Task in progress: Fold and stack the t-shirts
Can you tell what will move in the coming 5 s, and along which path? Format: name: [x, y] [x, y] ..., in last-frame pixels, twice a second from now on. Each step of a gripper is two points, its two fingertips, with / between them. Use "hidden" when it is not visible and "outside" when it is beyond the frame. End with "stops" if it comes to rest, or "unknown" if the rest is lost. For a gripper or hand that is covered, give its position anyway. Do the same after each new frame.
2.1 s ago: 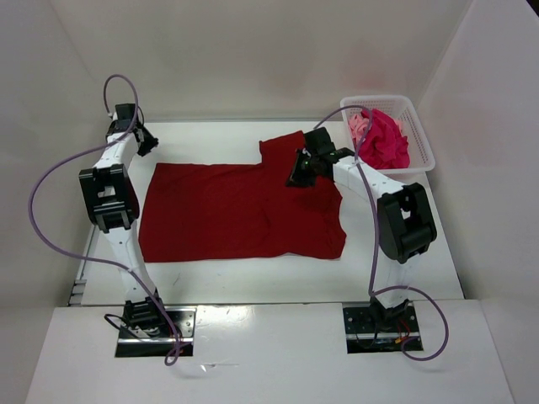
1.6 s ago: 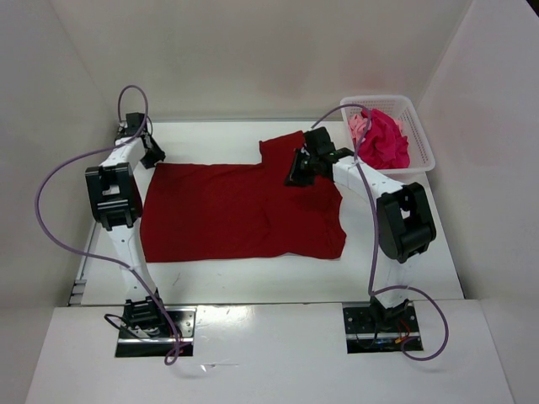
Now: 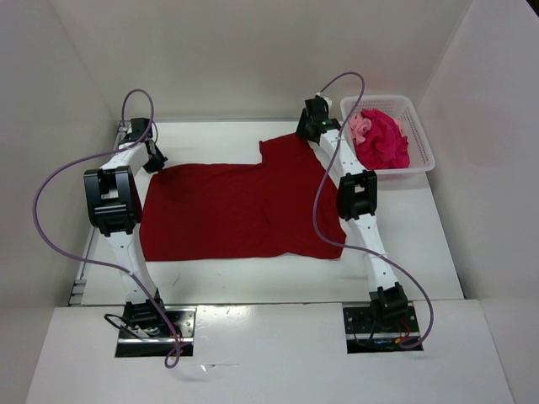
dark red t-shirt: [247, 205] [247, 205] [247, 205] [246, 206] [245, 215] [244, 223] stops
robot's left gripper: [159, 169]/[159, 169] [161, 172]/[161, 172] [161, 172]/[161, 172] [159, 168]/[159, 168] [151, 179]/[151, 179] [145, 201]/[145, 201] [141, 210]/[143, 208] [163, 201]/[167, 199] [175, 207]/[179, 204] stops
robot's right gripper: [298, 135]/[309, 138] [298, 136]/[301, 137] [300, 135]/[300, 135] [303, 135]/[303, 135] [319, 169]/[319, 169] [334, 198]/[334, 198] [337, 222]/[339, 223] [301, 205]/[303, 206] [289, 206]/[300, 206] [289, 210]/[289, 210] [282, 241]/[282, 241]

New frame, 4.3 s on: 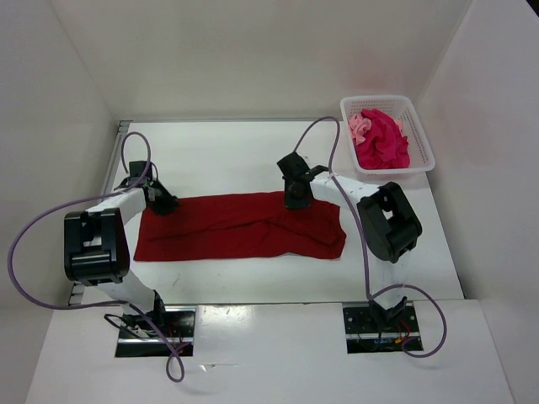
dark red t-shirt: [244, 226] [244, 225] [244, 226] [244, 226] [243, 227] [240, 223] [230, 210] [222, 200] [221, 198] [221, 197] [219, 194]
robot's left gripper: [175, 208]/[178, 206] [175, 208]/[177, 206] [175, 204]/[177, 201] [192, 201]/[194, 199] [176, 214]/[178, 211] [187, 213]/[188, 211] [172, 213]/[174, 211] [207, 205]/[209, 205] [212, 213]/[212, 213] [214, 214]/[214, 214] [218, 202]/[219, 202]
robot's right gripper: [291, 208]/[291, 208] [287, 223]/[287, 223] [274, 242]/[278, 243] [297, 233]/[297, 233] [294, 248]/[296, 249] [307, 213]/[307, 213] [266, 155]/[266, 155] [257, 139]/[257, 139] [301, 196]/[301, 196] [291, 169]/[291, 169] [274, 193]/[285, 196]

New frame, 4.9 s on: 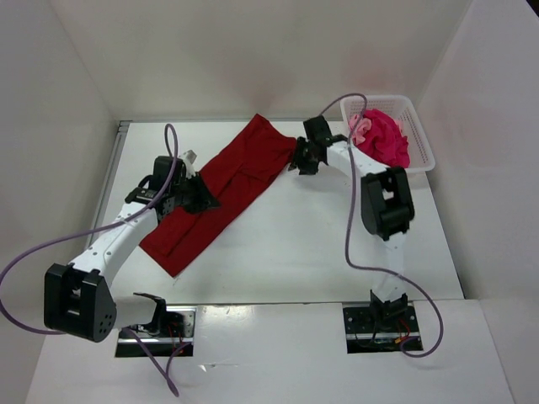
dark red t-shirt: [220, 194] [218, 194] [224, 196] [276, 215] [276, 215] [276, 215] [275, 214] [273, 216] [273, 214] [273, 188] [272, 180]
robot's left gripper: [218, 205]/[219, 204] [197, 204]/[201, 202] [189, 211]/[207, 201] [222, 235]/[229, 233] [227, 290]/[243, 288] [242, 298]/[255, 296] [250, 288]/[250, 288] [239, 290]/[239, 290] [239, 287]/[239, 287] [234, 211]/[234, 211] [235, 190]/[235, 190]
robot's right gripper: [289, 170]/[298, 173] [218, 239]/[228, 241] [231, 229]/[231, 229] [296, 231]/[307, 236] [306, 273]/[317, 281] [311, 288]/[321, 295] [312, 290]/[321, 298] [308, 293]/[314, 298] [306, 289]/[306, 289] [311, 210]/[311, 210] [305, 186]/[305, 186]

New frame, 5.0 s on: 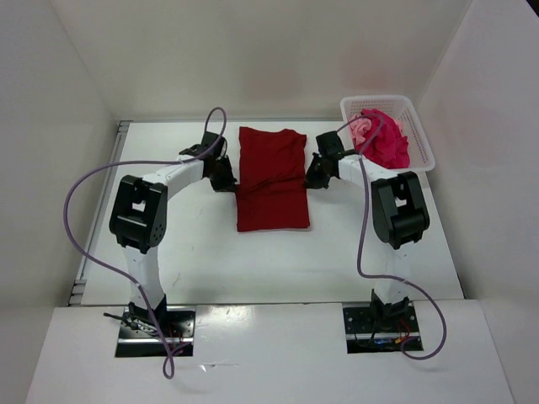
dark red t-shirt: [272, 180] [272, 181] [269, 188] [266, 196] [264, 199] [264, 199] [264, 199] [264, 199] [264, 199] [268, 196] [273, 191]
robot's left gripper: [236, 190]/[236, 190] [232, 175]/[235, 174] [254, 223]/[257, 222] [234, 245]/[237, 244] [235, 239]/[239, 238] [229, 248]/[234, 246] [222, 252]/[228, 249] [225, 252]/[228, 251] [227, 251]/[227, 251] [222, 247]/[222, 247] [241, 163]/[241, 163]
robot's right gripper: [305, 186]/[305, 186] [308, 177]/[309, 177] [298, 218]/[298, 218] [297, 238]/[297, 238] [270, 215]/[270, 215] [259, 196]/[259, 196] [288, 224]/[290, 225] [294, 246]/[304, 251] [295, 250]/[295, 250] [299, 253]/[299, 253] [313, 178]/[313, 178]

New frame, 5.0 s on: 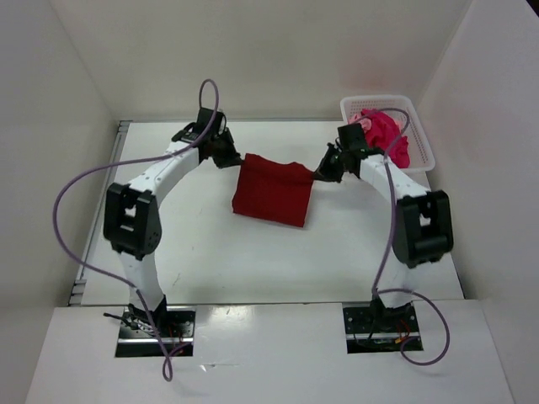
dark red t-shirt: [273, 190] [275, 183] [276, 182] [275, 182] [275, 182] [257, 179] [201, 170] [149, 162] stops
robot's left gripper: [241, 163]/[241, 163] [233, 154]/[242, 150] [256, 176]/[261, 174] [239, 206]/[251, 200] [229, 181]/[244, 172] [250, 175]/[250, 175] [158, 162]/[158, 162] [131, 188]/[141, 167] [187, 177]/[196, 166] [225, 209]/[237, 202] [228, 216]/[241, 210]
robot's right gripper: [313, 178]/[313, 178] [309, 157]/[314, 160] [299, 174]/[299, 174] [301, 199]/[301, 199] [299, 180]/[303, 183] [299, 186]/[304, 189] [299, 193]/[304, 195] [297, 193]/[303, 196] [332, 138]/[332, 138] [389, 129]/[403, 141] [388, 129]/[388, 129]

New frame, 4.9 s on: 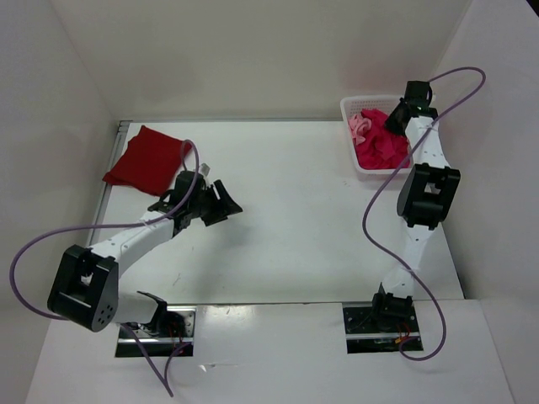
magenta t-shirt: [382, 141] [374, 123] [347, 123] [241, 203] [257, 210] [265, 212] [266, 210] [257, 184] [241, 150] [237, 182] [238, 216]
robot's left gripper: [228, 216]/[241, 209] [235, 200]/[248, 194] [218, 189]/[231, 180] [180, 185]/[190, 173] [181, 196]/[192, 183] [193, 213]/[207, 199] [204, 203]/[212, 195] [209, 167]/[209, 167] [165, 96]/[165, 96] [171, 101]/[171, 101] [195, 138]/[208, 132]
robot's right gripper: [388, 129]/[388, 129] [414, 84]/[414, 84] outside [297, 93]/[297, 93] [314, 125]/[326, 134] [298, 242]/[309, 249] [291, 241]/[291, 241] [307, 183]/[307, 183] [320, 107]/[320, 107] [323, 158]/[323, 158] [322, 176]/[325, 179]

